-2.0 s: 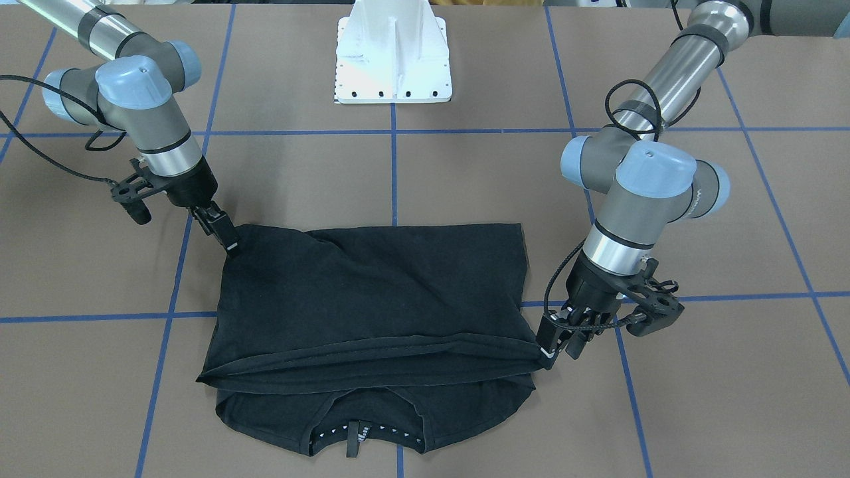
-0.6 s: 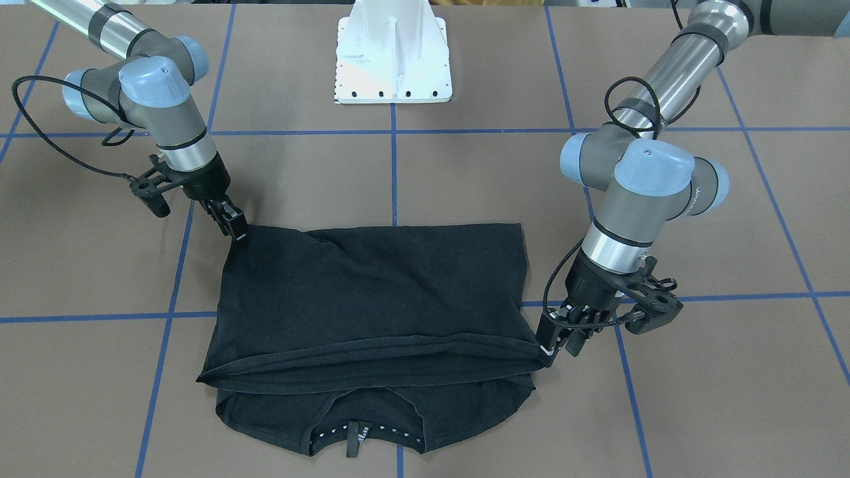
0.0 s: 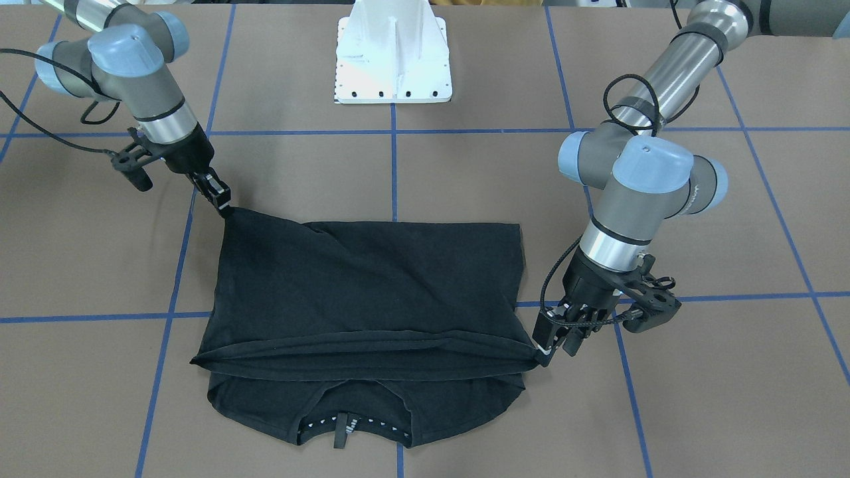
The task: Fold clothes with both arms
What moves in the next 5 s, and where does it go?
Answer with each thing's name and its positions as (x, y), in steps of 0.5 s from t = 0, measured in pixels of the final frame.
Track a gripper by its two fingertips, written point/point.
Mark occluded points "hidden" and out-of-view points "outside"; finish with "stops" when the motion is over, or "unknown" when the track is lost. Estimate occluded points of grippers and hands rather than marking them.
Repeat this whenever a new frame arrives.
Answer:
black t-shirt: (369, 325) (342, 264) (323, 219) (321, 209) (320, 206) (320, 206) (322, 208) (334, 221) (347, 235) (354, 252) (361, 268)
robot's left gripper: (567, 353)/(541, 362) (559, 340)/(532, 349) (542, 301)/(515, 307) (510, 252)/(485, 256) (497, 215)/(475, 219) (487, 207)/(467, 212) (485, 208)/(469, 213) (476, 210)/(476, 210) (492, 269)/(491, 270) (476, 378)/(475, 379) (465, 418)/(454, 421)
robot's right gripper: (228, 217)/(228, 217) (243, 142)/(243, 141) (281, 58)/(279, 57) (290, 61)/(268, 51) (277, 88)/(248, 72) (273, 94)/(245, 77) (273, 95)/(245, 78) (271, 97)/(244, 80) (266, 101)/(239, 83) (259, 105)/(233, 86) (261, 116)/(236, 97)

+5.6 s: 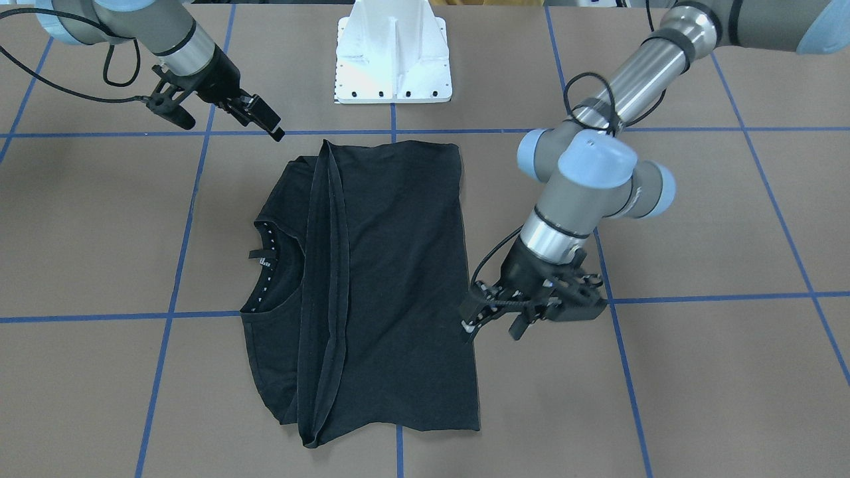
black t-shirt: (369, 288) (369, 288) (369, 288) (369, 288) (369, 288) (369, 288) (369, 288) (366, 285) (362, 278) (357, 272) (356, 271)
robot's left gripper: (510, 339)/(466, 342) (555, 295)/(514, 296) (575, 279)/(535, 278) (573, 275)/(533, 275) (571, 275)/(531, 274) (571, 275)/(531, 275) (568, 274)/(528, 273) stops
robot's right gripper: (281, 139)/(251, 125) (306, 134)/(267, 132) (336, 146)/(304, 149) (341, 154)/(315, 156) (342, 156)/(319, 159) (330, 158)/(330, 158) (312, 154)/(311, 154) (292, 136)/(291, 136) (289, 143)/(280, 142) (311, 155)/(277, 140) (296, 170)/(270, 150)

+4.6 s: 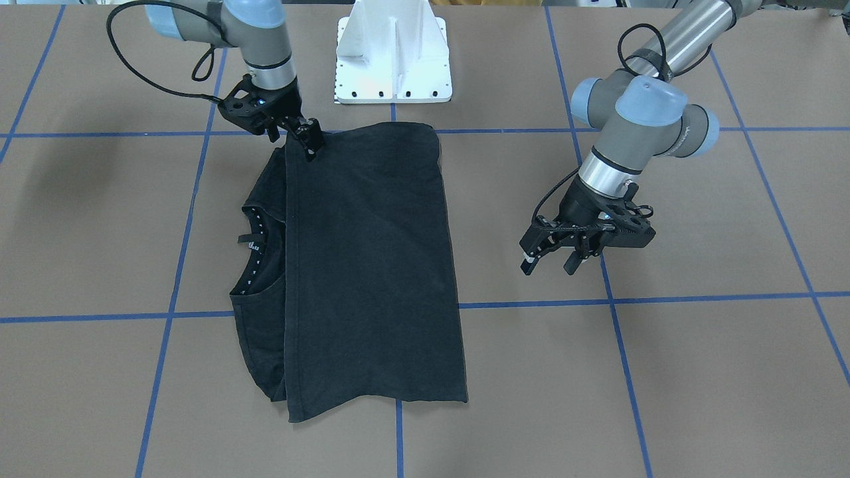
robot's left gripper: (565, 273)/(526, 272) (563, 272)/(524, 272) (563, 272)/(523, 271) (562, 272)/(522, 271) (562, 272)/(522, 271) (562, 272)/(522, 271) (552, 265)/(514, 265) (509, 199)/(477, 197) (459, 147)/(434, 146) (445, 139)/(423, 139) (440, 136)/(421, 137)
robot's right gripper: (311, 160)/(277, 142) (293, 172)/(268, 152) (295, 170)/(273, 149) (298, 165)/(277, 145) (297, 166)/(278, 148) (292, 162)/(287, 157) (291, 155)/(291, 154) stops

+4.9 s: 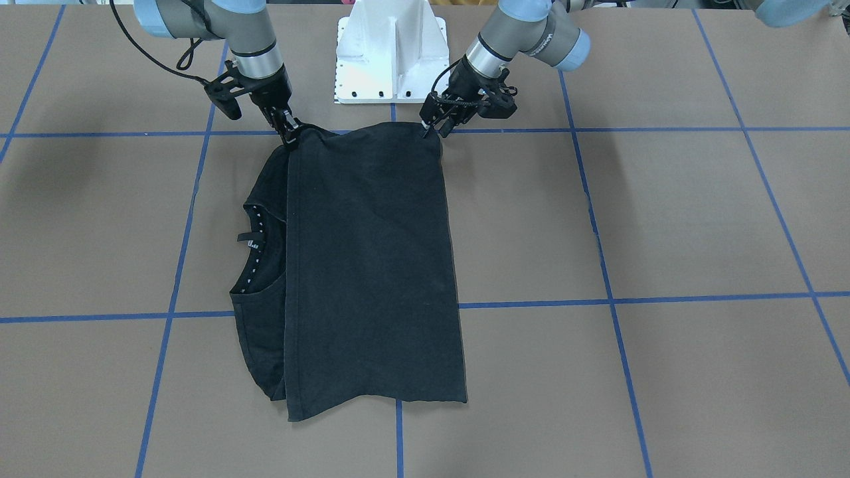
black t-shirt: (356, 271) (356, 271) (356, 270) (353, 254) (349, 238) (349, 247) (352, 277) (351, 290) (351, 299) stops
robot's left gripper: (440, 136)/(421, 137) (439, 136)/(422, 137) (432, 135)/(427, 136) (428, 131)/(428, 131) (421, 97)/(421, 97) (430, 110)/(429, 110) (446, 210)/(446, 210) (476, 320)/(474, 321) (531, 378)/(502, 395) (551, 353)/(511, 361) (663, 289)/(613, 275)
robot's right gripper: (292, 150)/(292, 150) (293, 150)/(292, 149) (293, 149)/(292, 148) (293, 148)/(292, 148) (281, 125)/(281, 124) (262, 126)/(261, 125) (262, 202)/(261, 201) (271, 319)/(270, 317) (273, 398)/(247, 375) (246, 397)/(202, 367) (77, 357)/(19, 346)

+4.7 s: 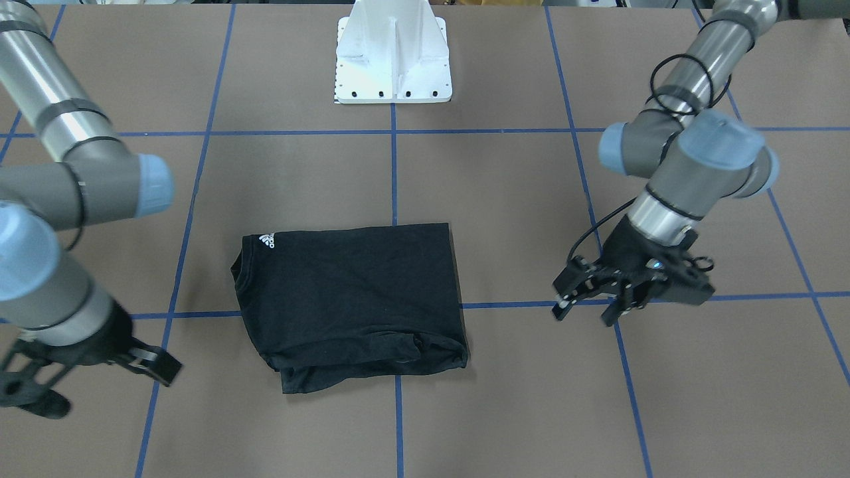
robot's left gripper: (600, 324)/(555, 319) (736, 258)/(683, 239) (845, 204)/(792, 185) outside/(817, 167) outside/(823, 156) outside/(838, 157) outside/(841, 157) outside/(848, 156) stops
robot's right gripper: (176, 380)/(123, 360) outside outside outside outside outside stops

